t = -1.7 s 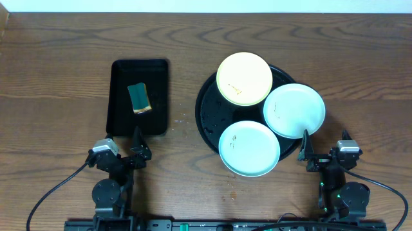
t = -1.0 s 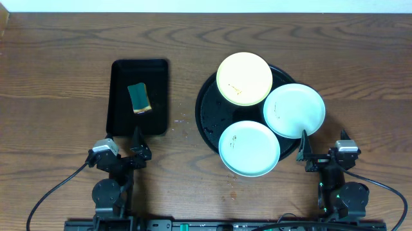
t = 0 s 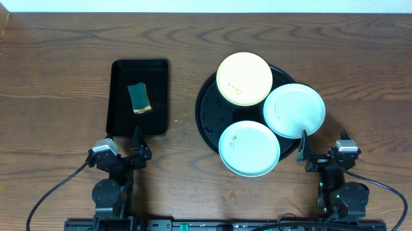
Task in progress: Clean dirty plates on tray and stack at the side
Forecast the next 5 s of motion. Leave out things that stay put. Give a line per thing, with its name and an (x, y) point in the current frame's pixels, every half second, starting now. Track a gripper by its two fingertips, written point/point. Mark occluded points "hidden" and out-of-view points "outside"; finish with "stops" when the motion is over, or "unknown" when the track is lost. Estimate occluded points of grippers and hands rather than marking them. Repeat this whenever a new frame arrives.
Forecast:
light blue plate: (249, 148) (249, 148) (249, 148) (249, 148) (249, 148) (249, 148) (249, 148) (249, 148) (249, 148) (242, 151) (230, 157)
robot's left gripper: (111, 134)/(137, 128) (110, 134)/(137, 128) (99, 124)/(131, 119) (113, 107)/(146, 103) (120, 112)/(151, 108) stops
robot's right gripper: (304, 131)/(340, 131) (304, 131)/(340, 131) (304, 130)/(340, 131) (304, 131)/(340, 131) (302, 132)/(335, 132) (314, 134)/(351, 140) (307, 136)/(328, 142) (276, 162)/(287, 167) (264, 164)/(277, 169) (267, 164)/(270, 165) (266, 144)/(268, 145)

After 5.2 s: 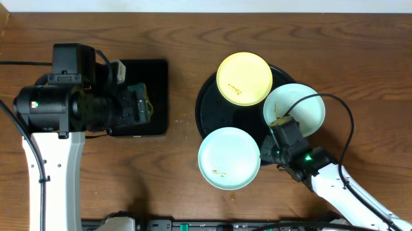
light blue plate: (229, 158) (206, 182) (202, 187) (202, 187) (202, 187) (202, 187) (195, 184) (205, 141) (232, 130) (238, 132) (239, 132)
robot's left gripper: (119, 114)/(150, 110) (118, 115)/(150, 110) (112, 116)/(144, 109) (103, 113)/(136, 103) (106, 120)/(137, 111) (106, 120)/(137, 111) (106, 119)/(137, 110) stops
robot's right gripper: (262, 145)/(272, 148) (244, 148)/(256, 144) (220, 140)/(233, 126) (192, 162)/(194, 146) (194, 162)/(194, 147) (200, 161)/(200, 150) (198, 154)/(198, 154) (217, 118)/(217, 118) (268, 121)/(268, 121) (263, 133)/(268, 133) (265, 139)/(266, 139)

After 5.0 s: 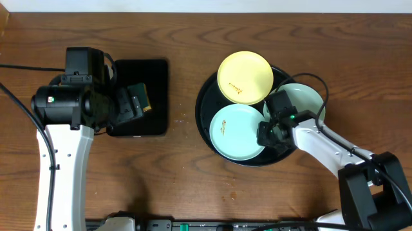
green and yellow sponge: (140, 98) (140, 98) hidden (140, 98) (140, 98) (141, 97) (141, 97) (139, 92) (127, 69) (125, 62) (126, 65)
robot's left gripper: (105, 117)/(136, 107) (113, 103)/(140, 95) (129, 111)/(150, 105) (136, 114)/(145, 111) (127, 87)/(147, 82) (139, 90)/(142, 90) (130, 98)/(152, 94) (140, 97)/(142, 97) (119, 65)/(121, 65) (116, 59)/(118, 58) (119, 64)/(121, 63)
robot's right gripper: (265, 139)/(266, 139) (265, 138)/(265, 138) (265, 138)/(265, 138) (265, 138)/(265, 138) (264, 138)/(265, 138) (264, 138)/(266, 138) (260, 136)/(265, 137) (263, 134)/(263, 134) (262, 134)/(263, 134) (251, 132)/(269, 135) (256, 133)/(267, 134)

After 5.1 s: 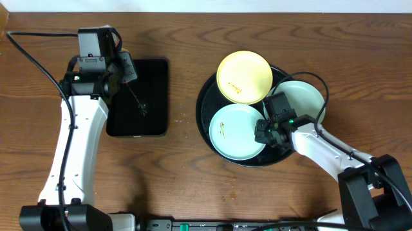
green and yellow sponge: (127, 65) (129, 69) (144, 75) (173, 91) (203, 110) (222, 122) (224, 124) (229, 116) (224, 107) (172, 108) (141, 109)
robot's left gripper: (119, 65)/(121, 64) (124, 68)/(126, 68) (137, 74)/(139, 74) (195, 101)/(197, 101) (223, 121)/(224, 121) (219, 119)/(221, 120) (220, 123)/(222, 124) (246, 132)/(248, 132) (218, 94)/(219, 94) (142, 101)/(144, 101) (128, 108)/(150, 102)

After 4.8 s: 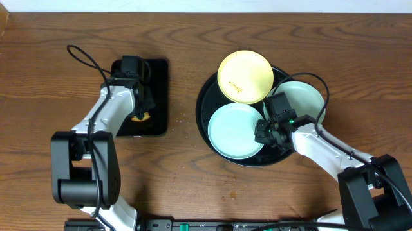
light blue plate: (237, 131) (240, 125) (248, 118) (269, 107) (264, 101) (258, 102) (277, 97) (336, 82) (367, 105) stops
robot's left gripper: (136, 107)/(139, 106) (128, 108)/(151, 101) stops
robot's right gripper: (261, 134)/(265, 135) (263, 134)/(263, 134) (282, 109)/(282, 109) (294, 101)/(294, 101) (279, 88)/(279, 88) (268, 94)/(268, 94) (276, 91)/(276, 91) (389, 92)/(389, 92) (389, 103)/(393, 106) (348, 82)/(363, 88) (319, 96)/(335, 95)

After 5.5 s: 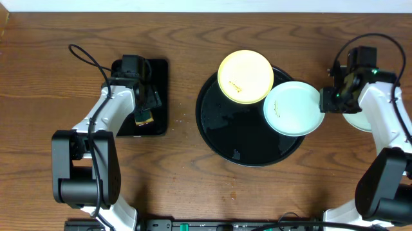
light blue plate: (294, 108) (294, 109) (288, 114) (272, 123) (253, 127) (248, 129) stops
robot's left gripper: (127, 108)/(151, 101) (127, 108)/(151, 101) (127, 108)/(151, 101) (127, 108)/(151, 101) (127, 108)/(151, 101) (127, 108)/(151, 101) (127, 108)/(151, 101) (127, 107)/(151, 101) (140, 114)/(148, 112) (137, 108)/(150, 104) (135, 99)/(153, 95)
robot's right gripper: (320, 105)/(336, 106) (319, 108)/(327, 108) (320, 114)/(320, 114) (302, 126)/(302, 126) (276, 129)/(279, 130) (275, 122)/(280, 123) (276, 125)/(281, 125) (275, 124)/(275, 124) stops

